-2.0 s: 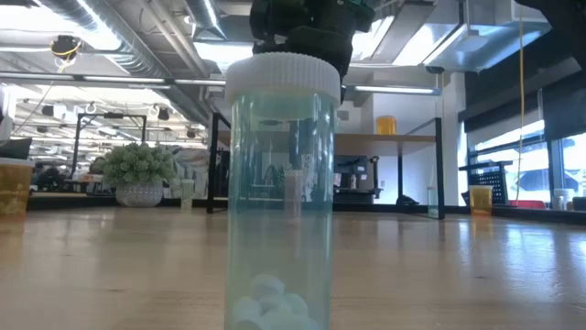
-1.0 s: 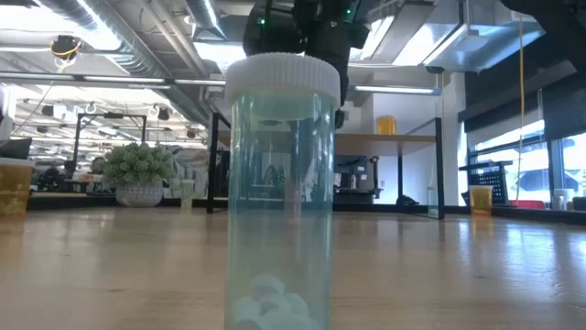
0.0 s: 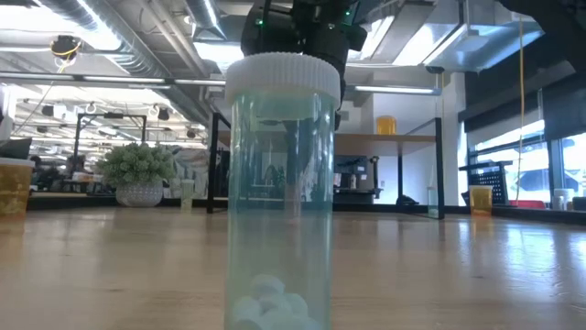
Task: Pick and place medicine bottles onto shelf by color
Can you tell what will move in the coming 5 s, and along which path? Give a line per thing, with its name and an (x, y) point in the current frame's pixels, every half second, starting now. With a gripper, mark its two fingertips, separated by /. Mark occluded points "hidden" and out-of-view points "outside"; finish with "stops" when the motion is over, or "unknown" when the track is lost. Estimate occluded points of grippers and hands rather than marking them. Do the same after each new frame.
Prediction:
pink pill bottle: (293, 193) (293, 193) (293, 191) (291, 172) (287, 128) (287, 111) (287, 110) (287, 112) (287, 115) stops
robot's left gripper: outside outside outside outside outside outside (198, 4)/outside stops
robot's right gripper: (294, 186)/(296, 191) (294, 187)/(296, 190) (295, 185)/(297, 190) (282, 144)/(285, 151) (272, 55)/(276, 67) (280, 69)/(285, 77) (290, 91)/(296, 96) (291, 99)/(297, 103) (289, 104)/(295, 108) (287, 108)/(293, 112) (285, 115)/(291, 119)

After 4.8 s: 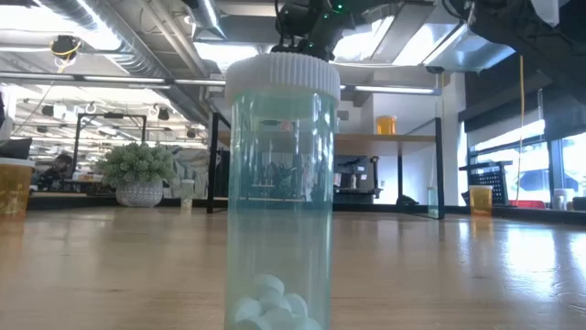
pink pill bottle: (287, 117) (287, 118) (287, 119) (289, 123) (292, 127) (295, 128) (298, 128) stops
robot's left gripper: (199, 6)/outside (199, 6)/outside (199, 6)/outside (199, 6)/outside (199, 6)/outside (202, 16)/(208, 6) (203, 16)/(208, 7) (203, 16)/(209, 6) (207, 18)/(214, 10) (215, 17)/(221, 9) (218, 22)/(225, 15)
robot's right gripper: (286, 115)/(292, 118) (285, 116)/(291, 119) (281, 115)/(290, 120) (288, 100)/(296, 106) (319, 99)/(323, 105) (337, 70)/(337, 77) (332, 72)/(332, 81) (321, 73)/(324, 81) (320, 110)/(324, 113) (324, 127)/(328, 129) (327, 104)/(335, 110)

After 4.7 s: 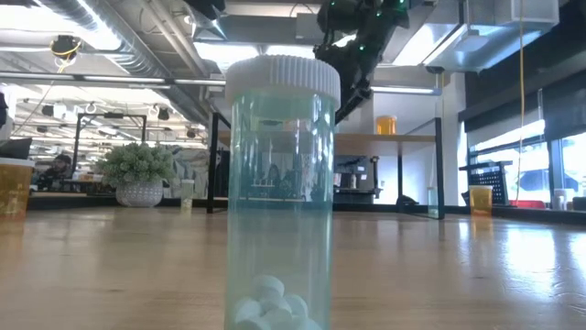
robot's right gripper: (327, 122)/(332, 125) (322, 105)/(330, 109) (320, 116)/(328, 114) (315, 110)/(324, 110) (314, 112)/(323, 112) (314, 117)/(324, 118) (313, 119)/(323, 122) (312, 118)/(322, 121) (309, 121)/(319, 123) (309, 127)/(319, 129) (310, 128)/(316, 129)

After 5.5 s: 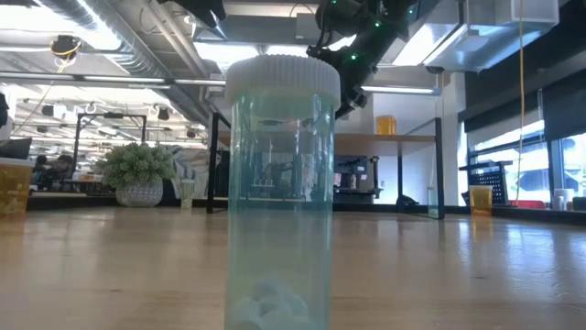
pink pill bottle: (301, 127) (312, 111) (329, 93) (342, 86) (345, 87) (342, 85) (334, 80) (331, 77) stops
robot's left gripper: (217, 25)/(225, 18) (217, 25)/(225, 18) (217, 29)/(225, 23) (227, 26)/(232, 21) (233, 22)/(238, 16) (258, 47)/(257, 49) (305, 41)/(305, 39) (318, 66)/(318, 63) (323, 73)/(324, 70) (323, 78)/(323, 76) (323, 77)/(323, 76)
robot's right gripper: (311, 127)/(316, 129) (318, 109)/(324, 111) (335, 86)/(340, 90) (349, 82)/(353, 85) (352, 83)/(355, 86) (350, 80)/(351, 83) (348, 75)/(348, 78) (342, 71)/(342, 74) stops

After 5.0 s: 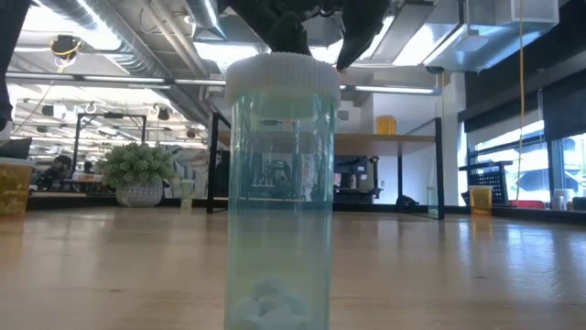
pink pill bottle: (328, 76) (328, 76) (328, 76) (328, 76) (326, 74) (320, 65) (309, 50) (299, 44) (288, 39) (285, 39) hidden
robot's left gripper: (323, 77)/(323, 76) (323, 77)/(323, 76) (323, 77)/(323, 75) (322, 78)/(323, 77) (318, 82)/(319, 81) (318, 65)/(320, 62) (304, 40)/(305, 37) (285, 43)/(287, 38) (287, 44)/(289, 39) (279, 56)/(281, 52) (290, 82)/(292, 78)
robot's right gripper: (339, 70)/(339, 73) (338, 70)/(339, 73) (338, 70)/(338, 73) (338, 69)/(337, 72) (343, 49)/(343, 53) (345, 41)/(346, 45) (348, 37)/(348, 41) (348, 37)/(349, 41) (347, 36)/(348, 41) (347, 36)/(348, 41) (327, 26)/(331, 32)

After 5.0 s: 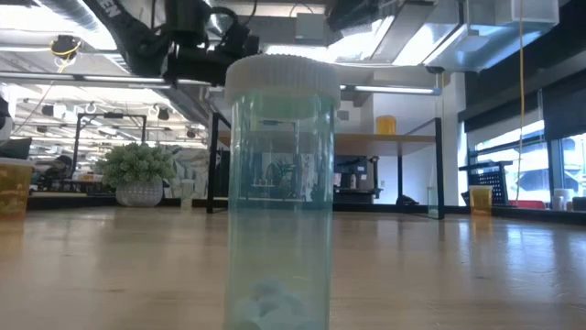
robot's right gripper: (327, 26)/(331, 32) (317, 59)/(320, 65) (305, 67)/(307, 74) (303, 67)/(304, 76) (302, 68)/(304, 76) (305, 75)/(306, 84) (300, 75)/(302, 83) (298, 73)/(300, 81) stops

